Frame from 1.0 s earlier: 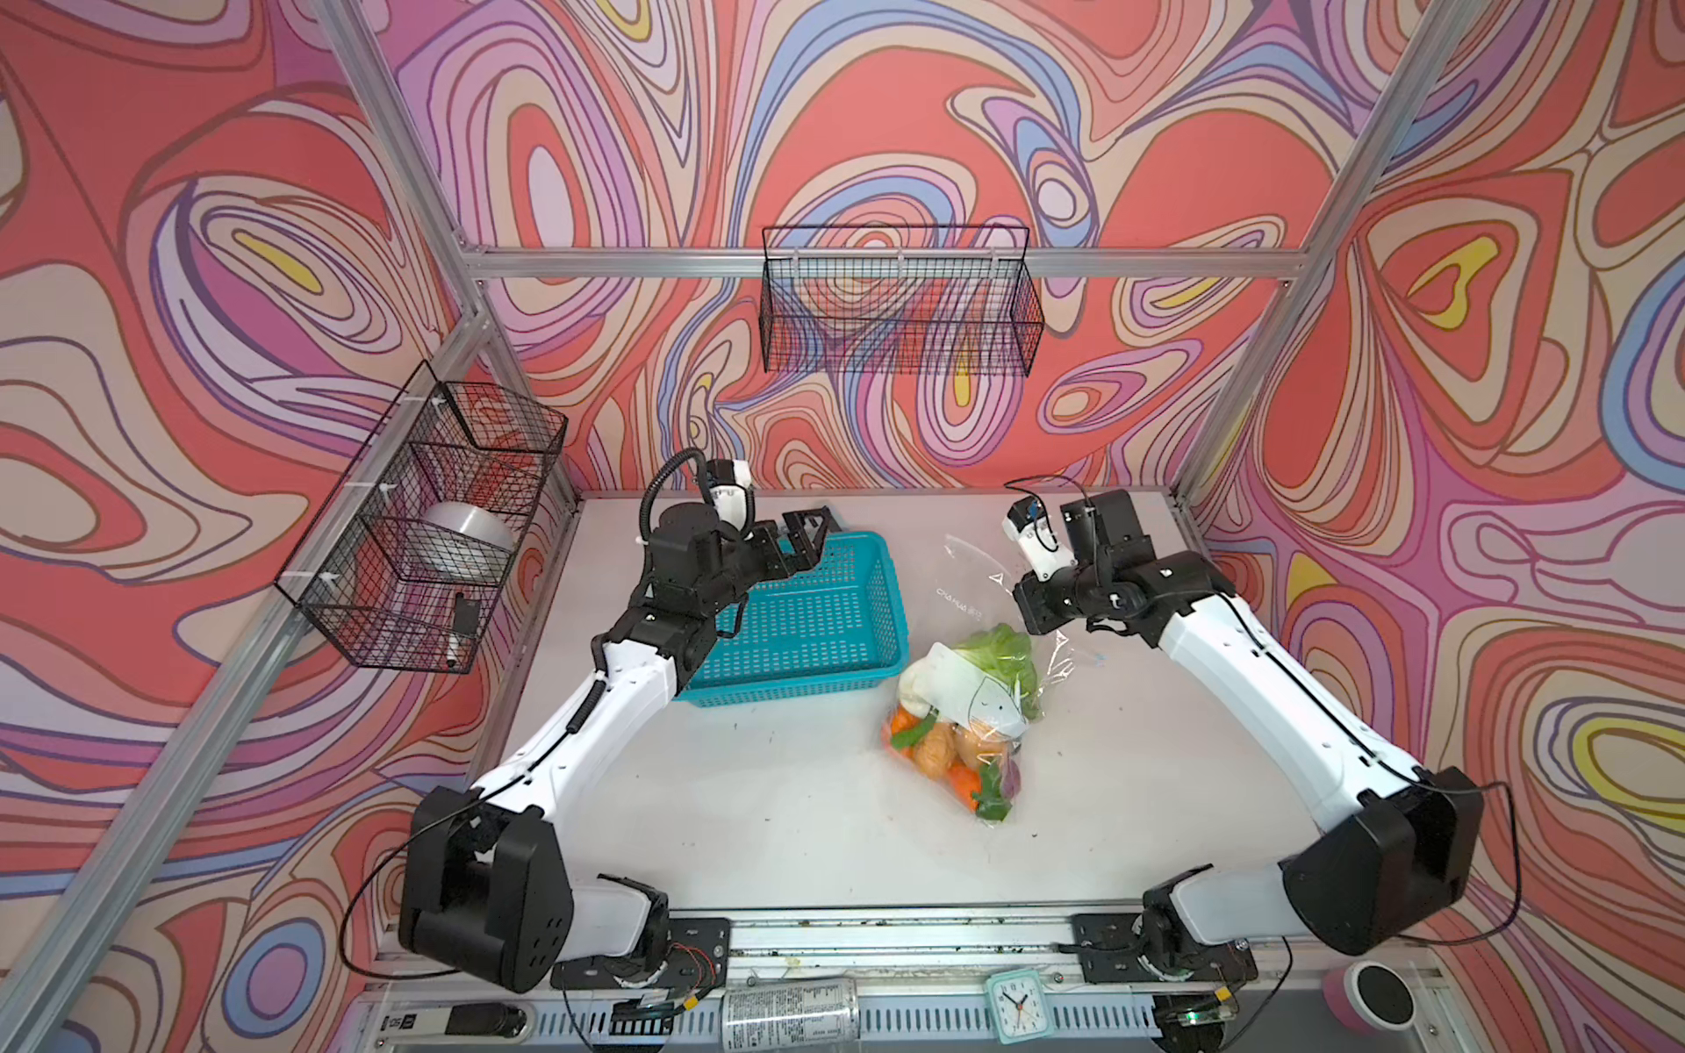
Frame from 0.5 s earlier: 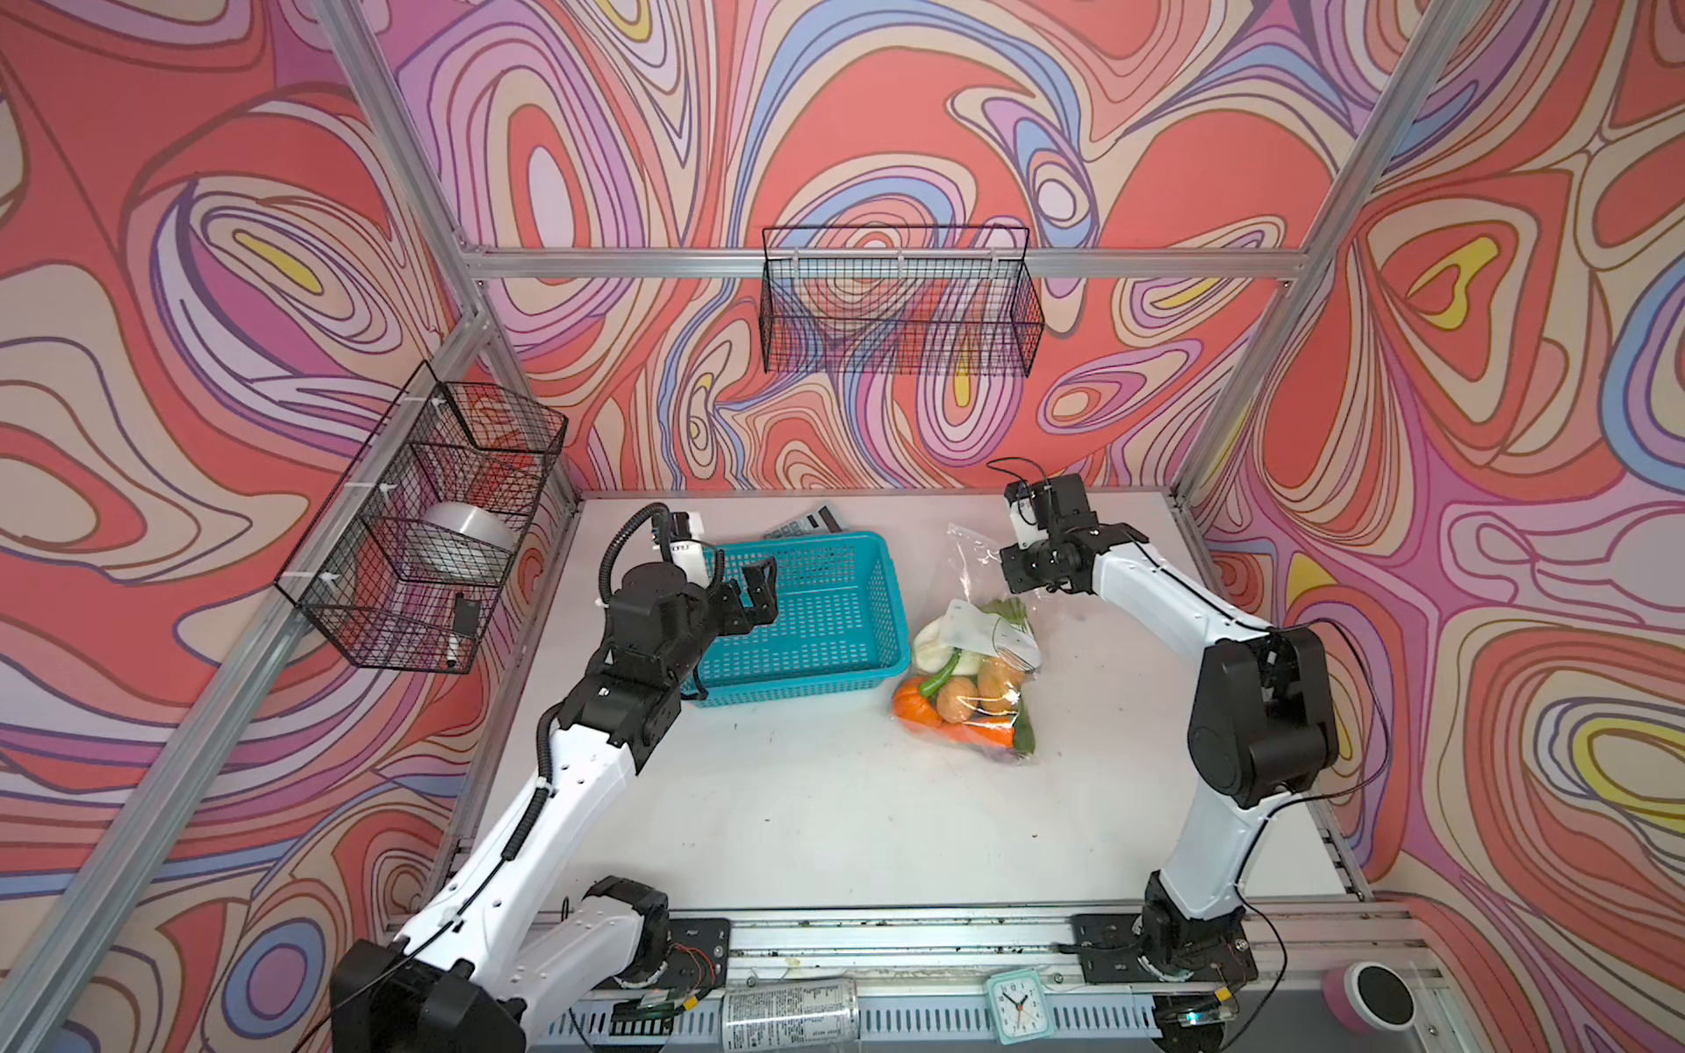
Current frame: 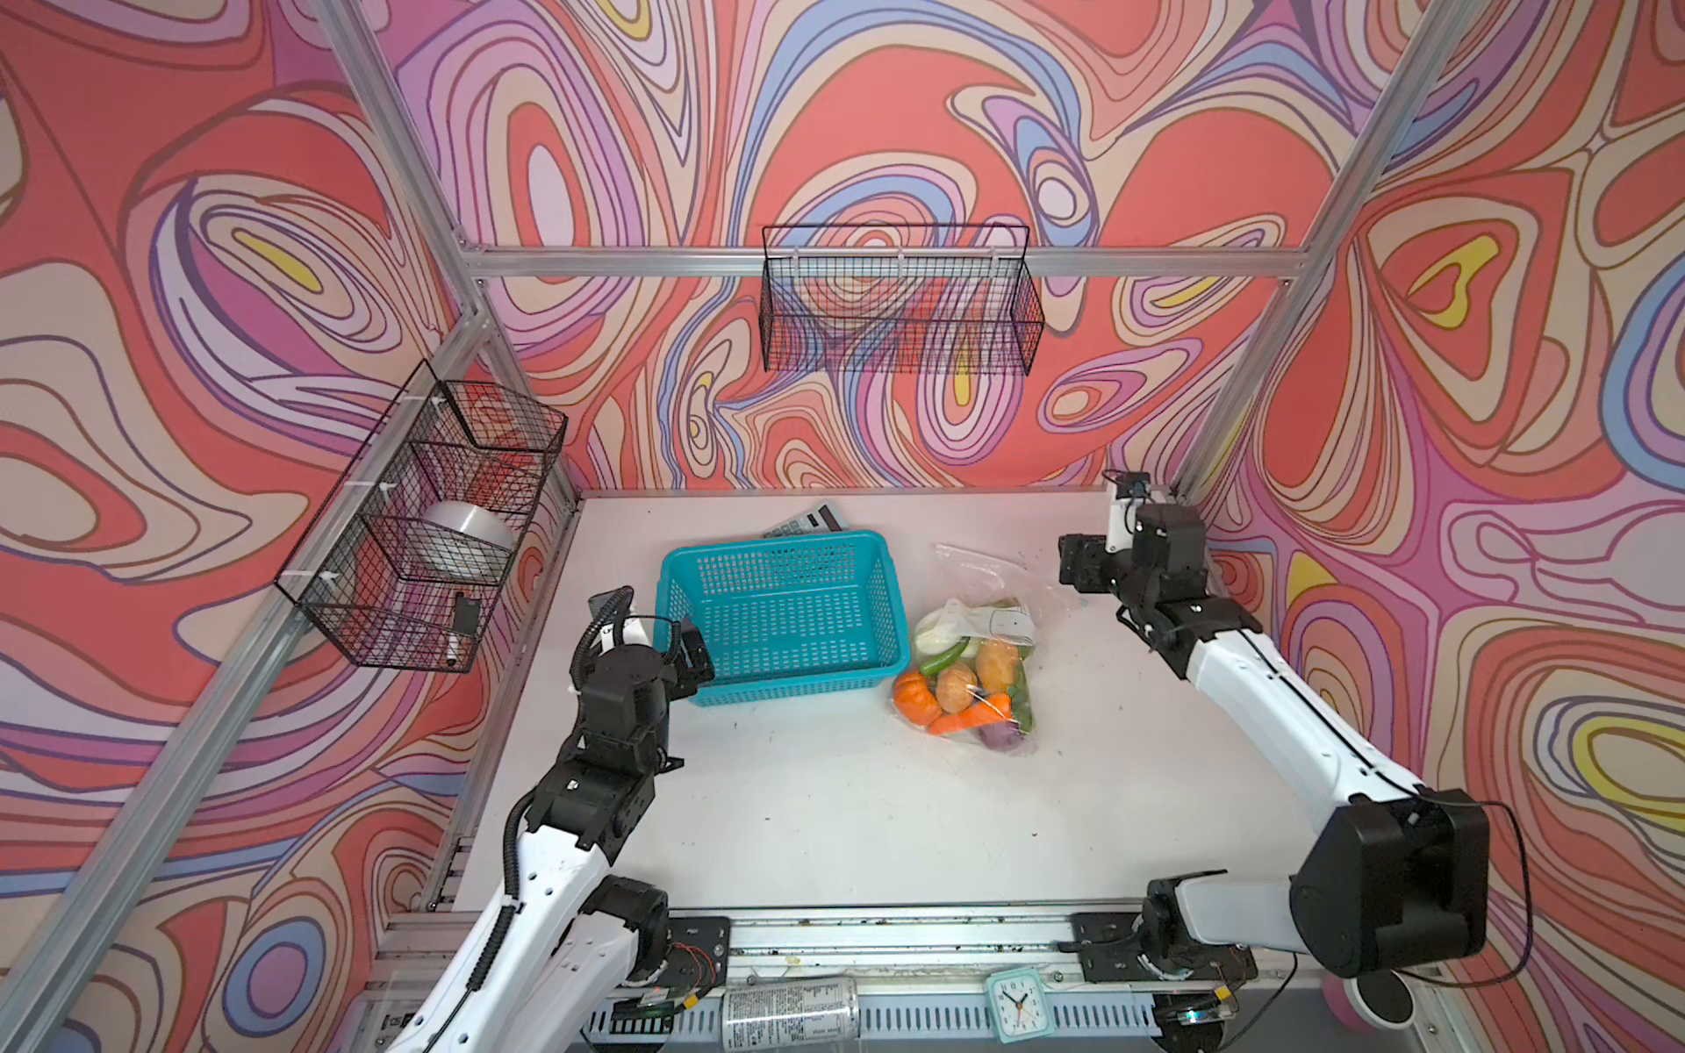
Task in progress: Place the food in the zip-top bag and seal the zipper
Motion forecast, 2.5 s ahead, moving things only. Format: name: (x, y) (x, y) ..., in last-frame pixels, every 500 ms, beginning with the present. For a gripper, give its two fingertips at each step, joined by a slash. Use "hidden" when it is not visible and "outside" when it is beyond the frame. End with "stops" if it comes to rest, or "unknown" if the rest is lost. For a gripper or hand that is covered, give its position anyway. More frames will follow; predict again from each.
robot's left gripper: (611, 639)/(686, 619) (570, 686)/(643, 653) (541, 710)/(611, 667) (575, 672)/(641, 642) (632, 623)/(697, 616) (643, 615)/(707, 613)
robot's right gripper: (1058, 541)/(1114, 542) (1086, 623)/(1141, 631) (1075, 618)/(1127, 625) stops

